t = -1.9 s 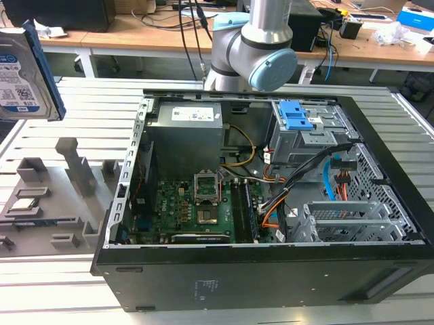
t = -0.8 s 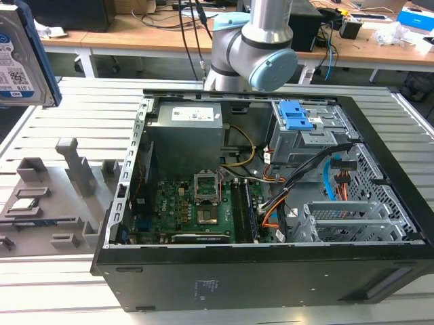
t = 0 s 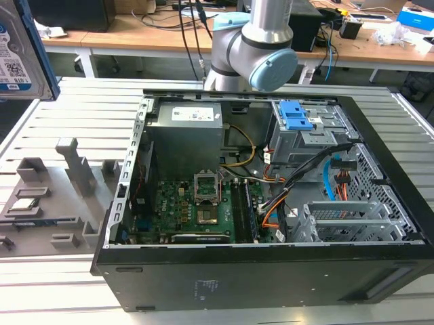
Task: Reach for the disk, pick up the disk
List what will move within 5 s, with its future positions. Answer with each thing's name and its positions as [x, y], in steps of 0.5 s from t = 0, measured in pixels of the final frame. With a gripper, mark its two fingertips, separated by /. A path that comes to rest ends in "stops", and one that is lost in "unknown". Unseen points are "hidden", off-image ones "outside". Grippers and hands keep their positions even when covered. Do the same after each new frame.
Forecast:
hard disk in blue caddy: [4, 51] [5, 49] [6, 46] [11, 44] [35, 45] [55, 46] [75, 46] [94, 46] [108, 46] [122, 47] [137, 47]
gripper: outside outside outside outside [2, 2]/outside [26, 3]/[18, 10] [51, 4]/[44, 11] [69, 5]/[62, 12] [83, 5]/[78, 12] [100, 6]/[96, 13] [119, 7]/[115, 14]

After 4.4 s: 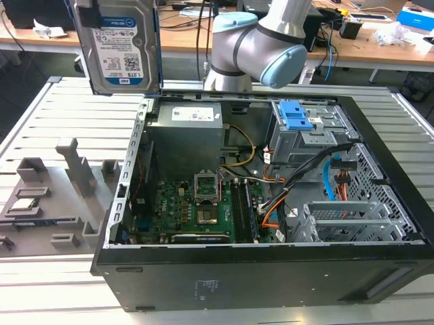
hard disk in blue caddy: [119, 47] [134, 47] [150, 47] [165, 48] [180, 48] [200, 49] [218, 49] [233, 50] [246, 50] [250, 51] [253, 53]
gripper: [98, 6]/[93, 13] [114, 7]/[111, 14] [129, 7]/[127, 14] [144, 8]/[142, 15] [160, 9]/[159, 16] [180, 10]/[180, 17] [197, 11]/[198, 18] [215, 11]/[217, 18] [228, 12]/[231, 19] [237, 13]/[240, 19] [237, 13]/[240, 20]

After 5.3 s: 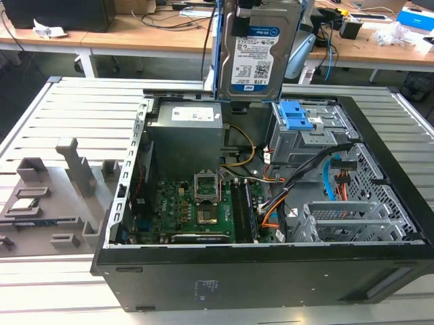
hard disk in blue caddy: [255, 53] [257, 60] [259, 66] [261, 71] [263, 76] [265, 81] [267, 86] [269, 91] [271, 97] [273, 103] [275, 108]
gripper: [238, 15]/[241, 22] [239, 19]/[242, 27] [241, 25]/[244, 33] [242, 30]/[246, 39] [244, 34]/[247, 43] [245, 37]/[249, 47] [246, 43]/[251, 53] [248, 48]/[252, 59] [249, 53]/[254, 65] [251, 57]/[256, 70] [252, 62]/[257, 75]

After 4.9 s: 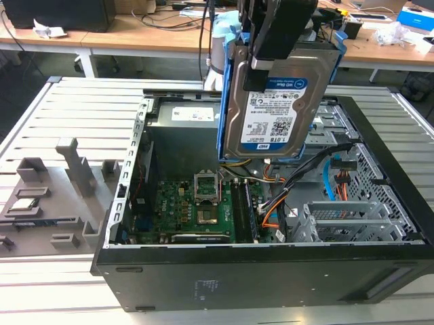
hard disk in blue caddy: [275, 107] [277, 114] [280, 121] [282, 127] [284, 133] [288, 143] [291, 149] [294, 154] [301, 151] [321, 151] [344, 151]
gripper: [252, 61]/[257, 74] [254, 67]/[259, 81] [255, 73]/[261, 88] [257, 78]/[263, 94] [258, 83]/[265, 100] [260, 90]/[267, 108] [263, 97]/[270, 116] [264, 102]/[272, 122] [270, 100]/[277, 120] [296, 101]/[305, 121] [328, 102]/[339, 122]

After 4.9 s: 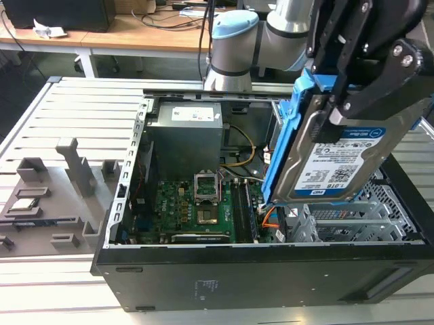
hard disk in blue caddy: [341, 151] [358, 151] [375, 151] [392, 151] [408, 152] [410, 156] [409, 161] [407, 166] [405, 169] [403, 171] [402, 174]
gripper: [319, 102]/[330, 122] [351, 103]/[364, 123] [370, 103]/[385, 123] [384, 104]/[401, 124] [397, 104]/[414, 124] [400, 110]/[417, 130] [398, 118]/[414, 138] [397, 123]/[413, 143] [394, 130]/[409, 150] [391, 133]/[406, 153] [390, 136]/[404, 156]

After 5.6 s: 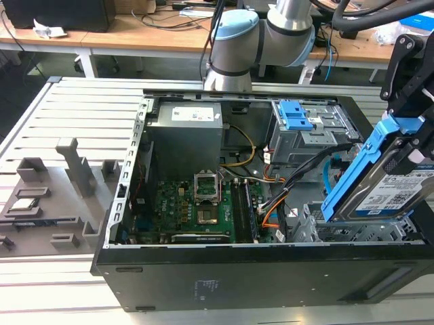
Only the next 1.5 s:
gripper: [389, 137]/[403, 157] [387, 139]/[402, 159] [383, 142]/[397, 162] [377, 135]/[389, 154]

